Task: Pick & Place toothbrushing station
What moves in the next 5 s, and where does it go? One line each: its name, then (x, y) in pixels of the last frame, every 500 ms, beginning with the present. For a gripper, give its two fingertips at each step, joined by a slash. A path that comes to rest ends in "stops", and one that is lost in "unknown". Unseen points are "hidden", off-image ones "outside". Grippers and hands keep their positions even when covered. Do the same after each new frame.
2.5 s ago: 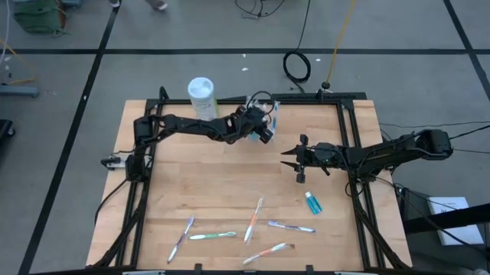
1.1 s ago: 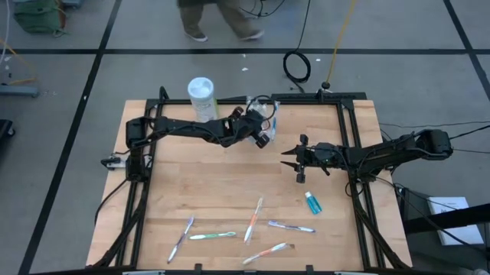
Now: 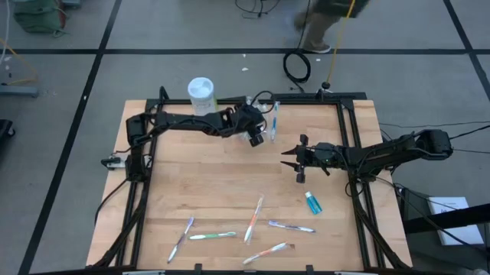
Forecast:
purple and white toothbrush: (292, 227) (292, 227) (292, 227) (292, 227) (292, 227) (292, 227) (292, 227) (292, 227) (293, 227) (295, 229) (286, 210)
robot's left gripper: (258, 118)/(262, 125) (255, 119)/(258, 126) (249, 119)/(252, 127) (246, 117)/(249, 125) (250, 114)/(254, 122) (227, 113)/(232, 121) (213, 123)/(218, 131) (211, 123)/(215, 131) stops
robot's right gripper: (280, 161)/(281, 154) (280, 161)/(281, 154) (280, 161)/(281, 154) (280, 161)/(281, 154) (280, 161)/(281, 154) (278, 158)/(279, 151) (277, 174)/(276, 167) (267, 215)/(264, 207) (271, 224)/(271, 217) (277, 232)/(277, 225) (272, 222)/(272, 222)

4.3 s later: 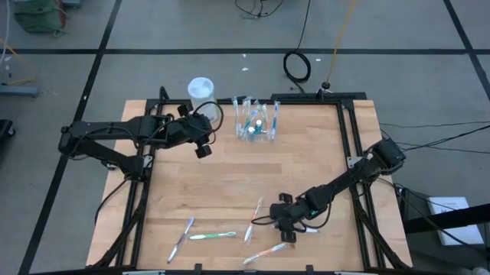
purple and white toothbrush: (295, 228) (296, 229) (271, 181) (274, 128) (274, 116) (275, 118) stops
robot's left gripper: (210, 120)/(214, 129) (210, 120)/(213, 129) (210, 120)/(214, 128) (210, 120)/(214, 128) (214, 117)/(218, 126) (206, 129)/(210, 137) (200, 154)/(205, 162) (198, 198)/(202, 204) (188, 214)/(193, 219) (187, 215)/(192, 220) (189, 215)/(190, 216)
robot's right gripper: (275, 229)/(275, 222) (276, 229)/(276, 227) (260, 186)/(260, 186) (266, 122)/(266, 122) (271, 104)/(271, 104) (271, 110)/(271, 110) (272, 115)/(274, 114) (270, 121)/(275, 117) (274, 126)/(280, 121) stops

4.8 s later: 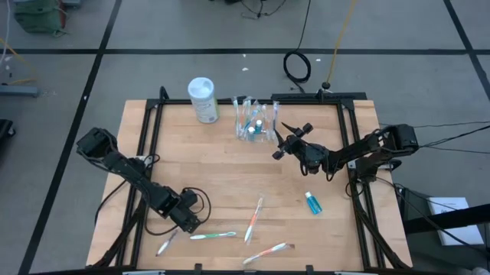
purple and white toothbrush: (173, 237) (193, 217) (211, 195) (228, 166) (237, 137) (243, 114) (245, 112) (245, 117) stops
robot's left gripper: (188, 215)/(190, 217) (205, 205)/(206, 207) (225, 181)/(226, 183) (243, 154)/(244, 156) (246, 126)/(248, 128) (247, 98)/(248, 100) (248, 99)/(249, 101) (245, 106)/(247, 108) (244, 107)/(246, 109) (238, 103)/(246, 110) (230, 116)/(237, 125)
robot's right gripper: (275, 129)/(281, 123) (273, 134)/(280, 128) (264, 171)/(266, 162) stops

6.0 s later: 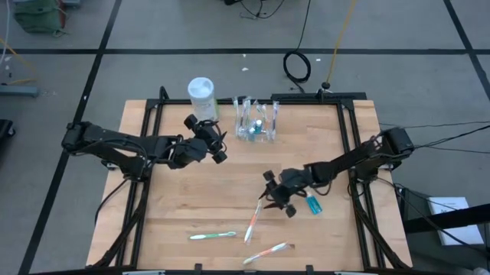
orange and white toothbrush: (253, 220) (253, 220) (254, 214) (263, 191) (268, 164) (273, 137) (274, 129) stops
green and white toothbrush: (213, 235) (213, 235) (210, 233) (198, 222) stops
robot's left gripper: (219, 122)/(227, 131) (219, 122)/(226, 132) (218, 122)/(226, 132) (218, 122)/(226, 132) (218, 122)/(226, 131) (218, 122)/(226, 131) (218, 122)/(226, 131) (218, 122)/(226, 131) (219, 122)/(226, 132) (222, 127)/(229, 137) (223, 162)/(227, 171)
robot's right gripper: (263, 208)/(259, 200) (259, 206)/(254, 198) (261, 205)/(258, 201) (271, 181)/(271, 181) (296, 112)/(296, 111) (294, 111)/(293, 111) (290, 124)/(290, 124) (279, 127)/(277, 126) (276, 130)/(274, 125) (268, 141)/(271, 132) (267, 144)/(270, 136)

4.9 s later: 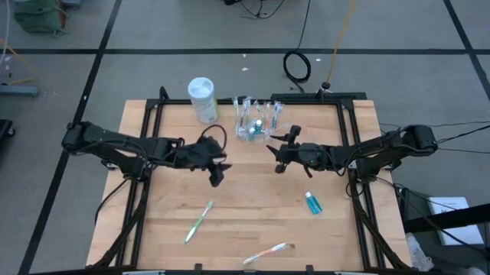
green and white toothbrush: (198, 222) (198, 222) (198, 222) (197, 222) (213, 182) (229, 137) (236, 119) (236, 118) (238, 120) stops
robot's left gripper: (227, 155)/(232, 165) (202, 186)/(209, 194) (201, 202)/(208, 209) (204, 201)/(208, 206) (230, 172)/(231, 173) (249, 121)/(249, 121) (239, 105)/(239, 105) (236, 113)/(236, 114) (235, 116)/(237, 119) (235, 118)/(241, 124) (242, 131)/(247, 139)

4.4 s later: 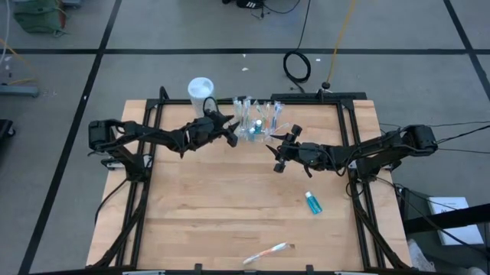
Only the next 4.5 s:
robot's left gripper: (235, 117)/(240, 122) (240, 126)/(245, 134) (243, 148)/(247, 157) (243, 155)/(247, 164) stops
robot's right gripper: (266, 144)/(270, 136) (266, 144)/(270, 136) (266, 144)/(270, 136) (266, 144)/(270, 135) (269, 153)/(273, 144) (285, 173)/(287, 164) (309, 198)/(313, 193) (307, 195)/(311, 190) (306, 199)/(310, 193) (308, 194)/(308, 193)

